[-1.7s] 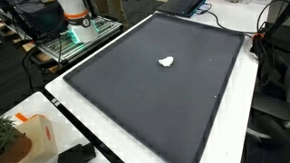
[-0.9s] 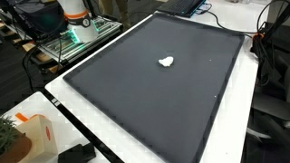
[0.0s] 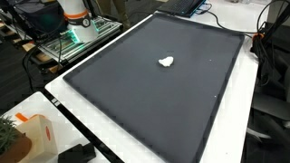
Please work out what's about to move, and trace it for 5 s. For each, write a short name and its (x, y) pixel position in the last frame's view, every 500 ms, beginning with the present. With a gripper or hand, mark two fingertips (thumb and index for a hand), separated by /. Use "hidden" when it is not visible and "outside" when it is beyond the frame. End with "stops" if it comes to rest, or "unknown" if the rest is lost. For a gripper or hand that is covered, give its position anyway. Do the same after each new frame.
gripper: (126, 1)/(138, 1) outside (144, 20)/(154, 13) (138, 37)/(148, 30) (147, 41)/(156, 32) (162, 36)/(166, 27) (163, 38)/(166, 29) (157, 46)/(162, 36) (154, 48)/(159, 38) (152, 52)/(157, 41) (153, 51)/(158, 41)

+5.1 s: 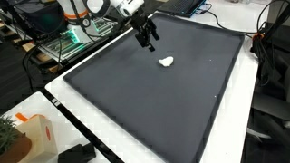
gripper: (154, 50)/(158, 40) (157, 45)/(161, 36) (157, 45)/(163, 35) (160, 43)/(166, 34) (164, 40)/(171, 32) (166, 39)/(174, 32) (170, 37)/(178, 30) (172, 38)/(180, 31) (172, 38)/(181, 32) (176, 41)/(185, 36) (180, 44)/(189, 39)

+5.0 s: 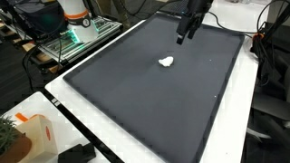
gripper: (180, 44)/(189, 39) (182, 45)/(192, 40) (183, 48)/(193, 44) (180, 52)/(190, 49) (179, 53)/(189, 50) (176, 58)/(186, 55) (175, 58)/(185, 55) (188, 53)/(196, 47) (186, 36)/(195, 28) (178, 28)/(188, 23) (176, 29)/(185, 23)

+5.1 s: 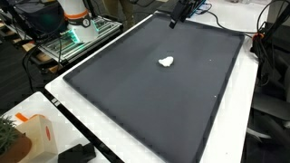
teal roller with black grip: hidden hidden hidden hidden (146, 6) (145, 9) (149, 11) hidden (149, 9) (147, 6) (149, 5)
human hand: outside outside outside outside (145, 4)/(149, 7) (143, 6)/(148, 10) (150, 8)/(154, 12) (159, 16)/(163, 16) (153, 8)/(155, 10) (150, 4)/(153, 7) (151, 2)/(154, 5)
gripper: (171, 27)/(181, 22) (156, 5)/outside (153, 1)/outside (154, 1)/outside outside outside outside outside outside outside outside

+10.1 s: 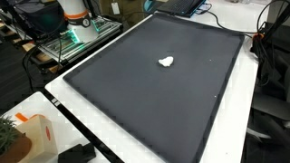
teal roller with black grip: (149, 5) (149, 5) (149, 5) (152, 5) (156, 10) (157, 13) (160, 22) (165, 35) (166, 39) (166, 46) (165, 49)
gripper: outside outside outside outside outside outside (164, 10)/(169, 6) (163, 28)/(169, 24) (167, 32)/(173, 27) (167, 40)/(172, 36) (166, 44)/(171, 40)

